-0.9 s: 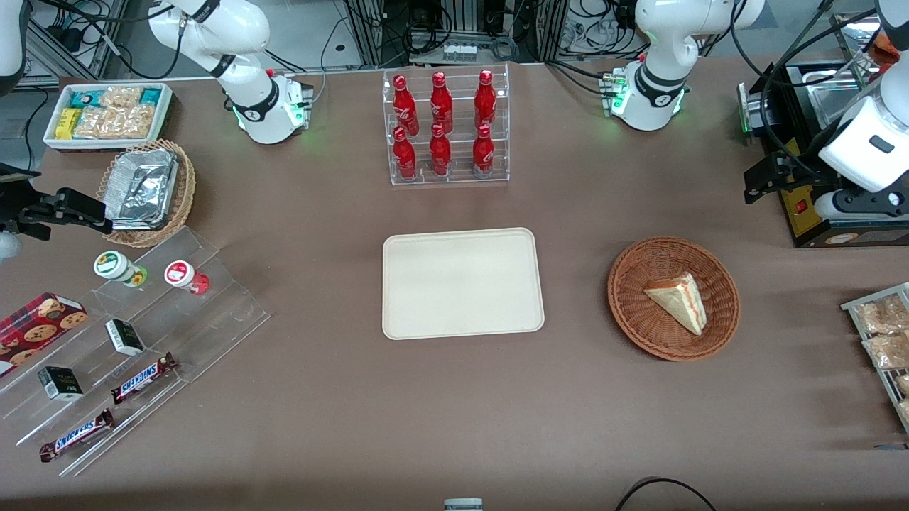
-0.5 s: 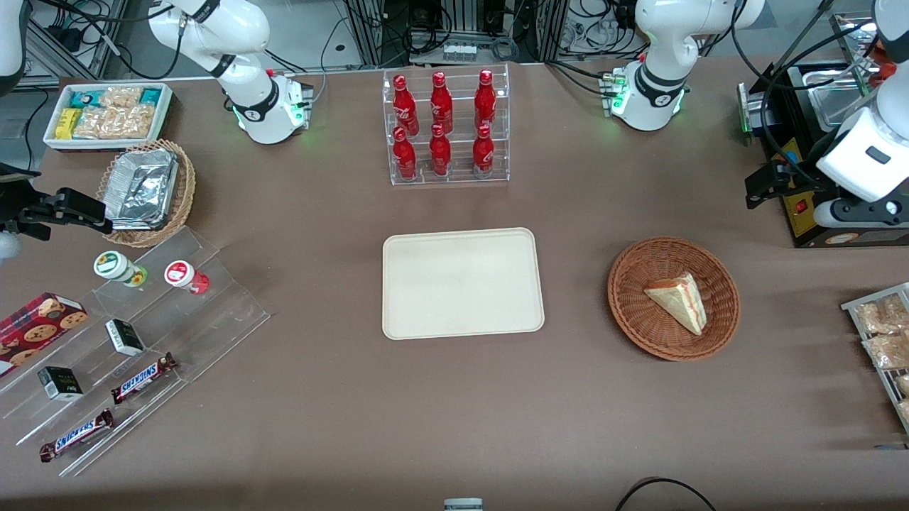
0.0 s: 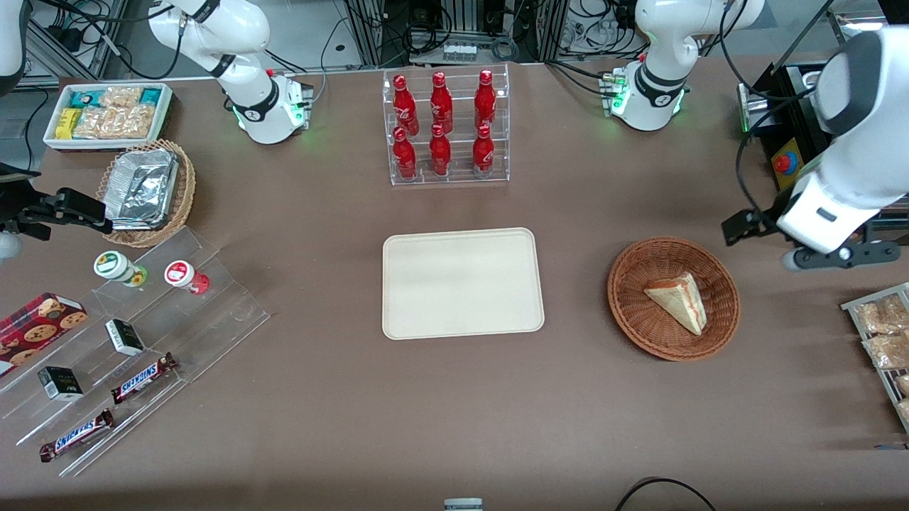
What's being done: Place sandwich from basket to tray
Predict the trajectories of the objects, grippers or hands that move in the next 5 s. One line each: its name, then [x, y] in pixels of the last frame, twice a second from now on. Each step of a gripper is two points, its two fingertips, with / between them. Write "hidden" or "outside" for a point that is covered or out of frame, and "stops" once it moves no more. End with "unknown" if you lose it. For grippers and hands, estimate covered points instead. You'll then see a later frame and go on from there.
triangular sandwich: [680, 299] [680, 299] [680, 299] [680, 299] [682, 301] [683, 302] [679, 300] [633, 284] [557, 285] [483, 287] [465, 286]
gripper: [730, 239]/[784, 234] [696, 271]/[736, 254] [681, 283]/[712, 262] [671, 293]/[699, 271] [670, 297]/[696, 276] [684, 294]/[692, 287] [681, 289]/[686, 286] [635, 267]/[641, 264] [539, 261]/[545, 259] [477, 268]/[484, 267] [462, 269]/[468, 269]

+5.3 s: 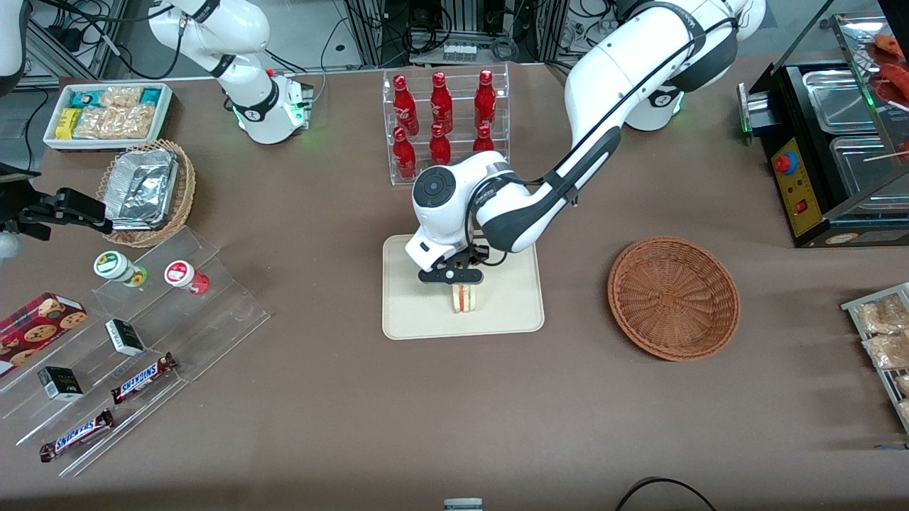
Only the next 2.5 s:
gripper: [460, 267]/[466, 267] [449, 270]/[475, 270] [450, 273]/[492, 269] [530, 274]/[579, 258] [635, 238]/[691, 222] [681, 213]/[740, 205]

